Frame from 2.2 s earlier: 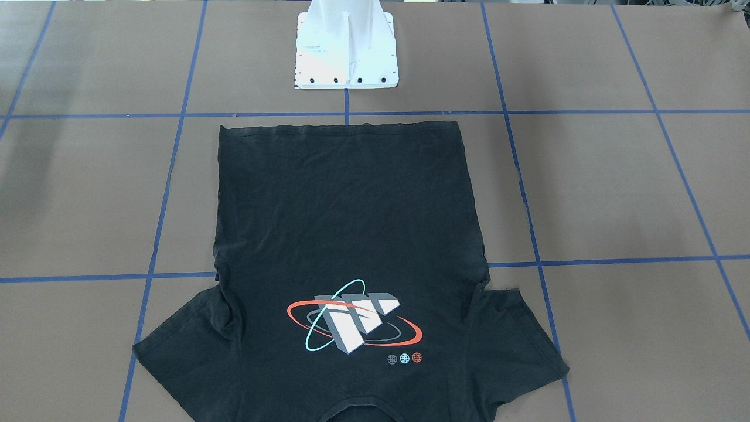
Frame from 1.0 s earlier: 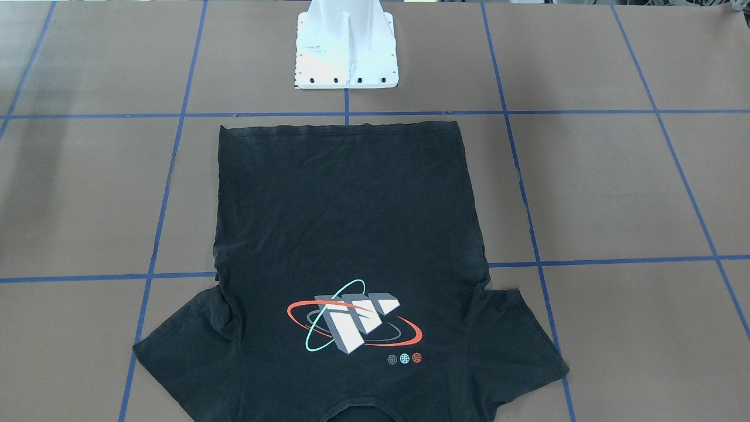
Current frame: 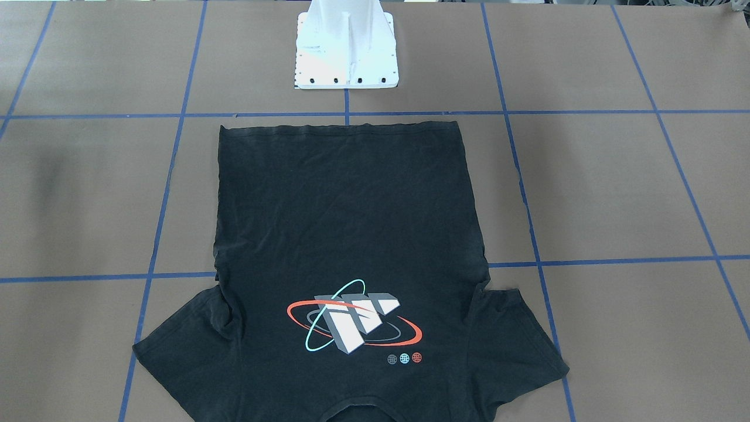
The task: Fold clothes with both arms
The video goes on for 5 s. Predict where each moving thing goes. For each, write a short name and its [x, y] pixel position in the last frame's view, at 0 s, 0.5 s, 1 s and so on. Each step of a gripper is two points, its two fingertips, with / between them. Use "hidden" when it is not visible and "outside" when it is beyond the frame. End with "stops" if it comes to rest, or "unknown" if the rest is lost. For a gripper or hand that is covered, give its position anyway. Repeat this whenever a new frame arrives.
robot's left gripper: outside outside outside/[747, 196] outside/[740, 197] outside/[739, 198] outside/[739, 198] outside/[739, 199] outside/[738, 199] outside/[735, 199] outside/[726, 202] [734, 267]/[680, 250]
robot's right gripper: outside [109, 277]/[53, 295] [159, 324]/[109, 338] [170, 336]/[126, 347] [161, 340]/[126, 349] [149, 349]/[134, 353] [151, 354]/[151, 354] [223, 337]/[222, 337] [298, 318]/[298, 318] [307, 321]/[293, 319] [286, 305]/[237, 304]

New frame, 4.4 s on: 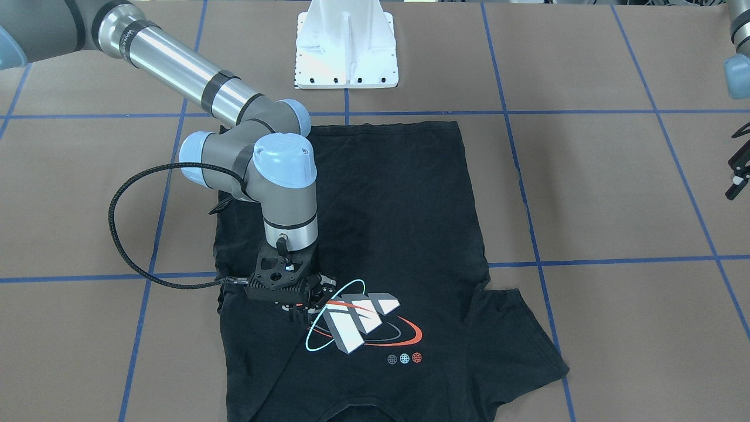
robot's left gripper: outside/[729, 200] [747, 255]/[692, 237] [665, 320]/[616, 307] [614, 356]/[568, 350] [582, 371]/[546, 370] [576, 374]/[549, 374] [563, 372]/[546, 372] [550, 362]/[550, 362] [518, 342]/[518, 342] [441, 344]/[440, 344] [433, 354]/[432, 354]
robot's right gripper: [306, 320]/[297, 319] [297, 311]/[251, 308] [213, 281]/[159, 286] [122, 254]/[65, 266] [107, 250]/[49, 262] [106, 251]/[48, 263] [106, 251]/[48, 263] [108, 252]/[50, 264] stops

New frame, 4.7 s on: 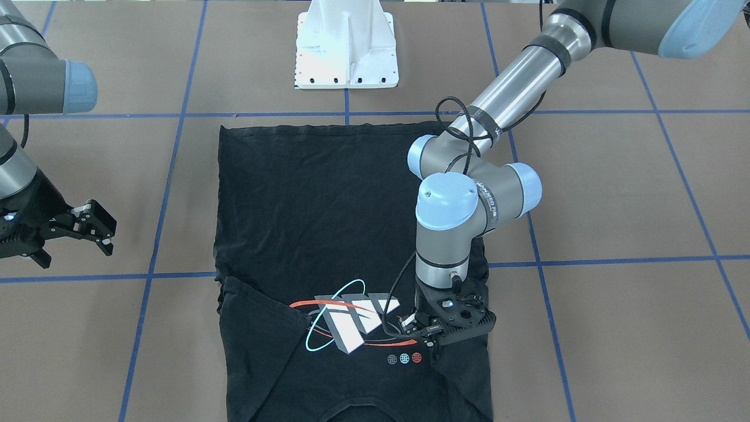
robot's left gripper: [435, 350]/[435, 350] [432, 352]/[421, 354] [462, 290]/[414, 287] [463, 194]/[417, 183] [459, 144]/[420, 136] [467, 132]/[431, 129] [472, 132]/[440, 132] [470, 134]/[441, 134] [464, 133]/[440, 133] stops
robot's right gripper: [110, 252]/[53, 264] [115, 253]/[57, 265] [165, 232]/[112, 240] [212, 189]/[165, 193] [232, 137]/[190, 139] [231, 117]/[190, 119] stops

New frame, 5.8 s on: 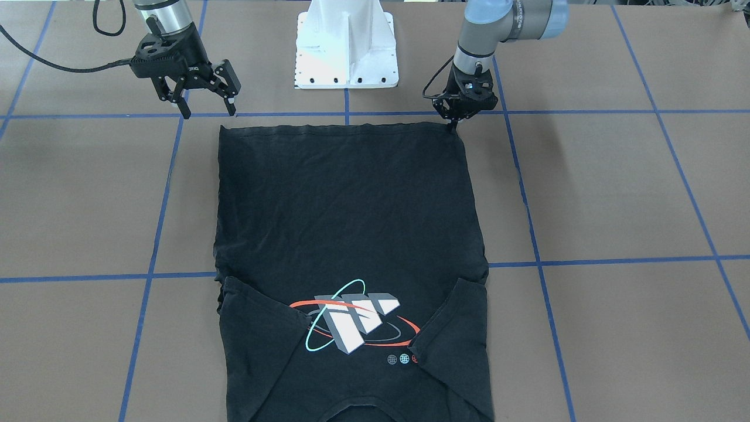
robot's left gripper: [453, 130]/[448, 130] [451, 121]/[450, 121] [449, 118]/[448, 118] [447, 117]/[446, 117] [445, 116]/[445, 116] stops
robot's right gripper: [233, 115]/[191, 119] [232, 115]/[191, 118] [233, 117]/[193, 119] [232, 128]/[196, 130] [226, 130]/[204, 130] [231, 129]/[211, 130] [232, 129]/[217, 130] [230, 130]/[219, 130] [228, 131]/[218, 131] [226, 132]/[219, 133] [226, 128]/[225, 128]

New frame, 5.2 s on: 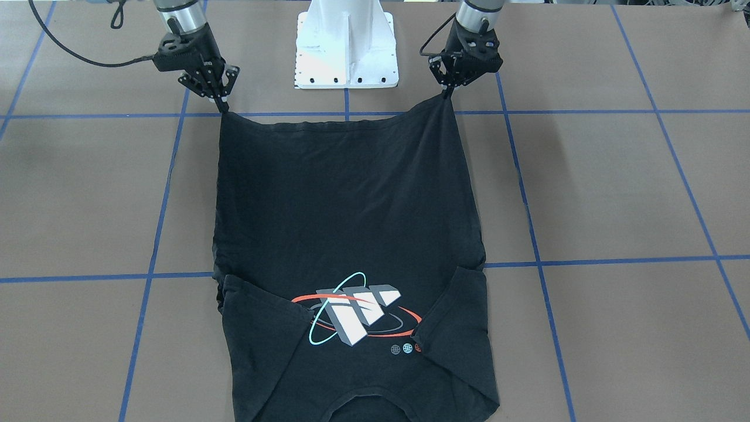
black printed T-shirt: [353, 271] [349, 250] [346, 228] [342, 207] [343, 223] [344, 237] [346, 246] [349, 251] [352, 256] stops
robot's left gripper: [446, 97]/[445, 97] [438, 41]/[438, 41] [437, 30]/[436, 30] [455, 75]/[454, 75] [464, 110]/[463, 110] [476, 147]/[475, 147] [491, 203]/[490, 203] [491, 257]/[490, 257] [499, 284]/[498, 284] [507, 290]/[501, 290] [525, 261]/[484, 253]
robot's right gripper: [226, 111]/[225, 111] [219, 37]/[219, 37] [219, 27]/[219, 27] [220, 89]/[219, 89] [210, 126]/[209, 126] [201, 181]/[200, 181] [201, 219]/[200, 219] [202, 251]/[201, 250] [193, 262]/[192, 262] [191, 266]/[189, 265] [220, 254]/[181, 250]

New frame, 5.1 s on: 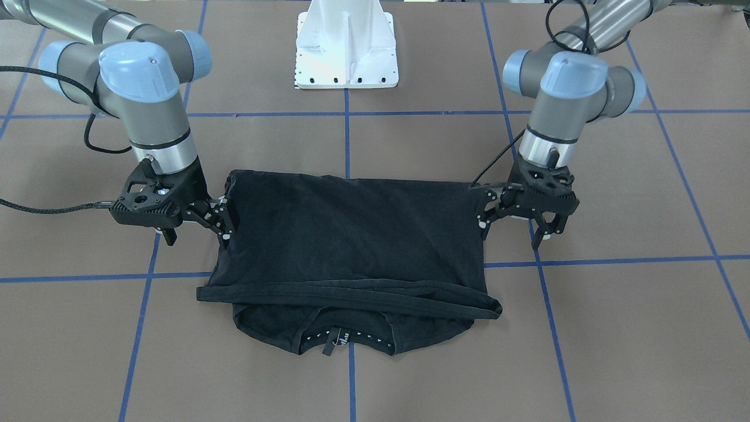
black printed T-shirt: [353, 258] [353, 258] [353, 258] [353, 258] [353, 258] [376, 261] [402, 264] [429, 267] [441, 275] [451, 284] [457, 290]
robot's left gripper: [531, 248]/[484, 239] [510, 204]/[469, 194] [495, 192]/[458, 185] [491, 201]/[461, 195] [479, 201]/[466, 198] [469, 192]/[468, 192] [497, 189]/[496, 189] [575, 248]/[574, 248] [608, 337]/[606, 337] [636, 332]/[593, 321] [643, 306]/[592, 292]
robot's right gripper: [223, 248]/[179, 245] [234, 229]/[185, 228] [235, 228]/[185, 226] [234, 228]/[185, 227] [234, 228]/[185, 227] [235, 228]/[186, 226] [253, 218]/[205, 218] [276, 207]/[229, 208] [284, 202]/[238, 203] [307, 207]/[263, 206] [341, 243]/[301, 236]

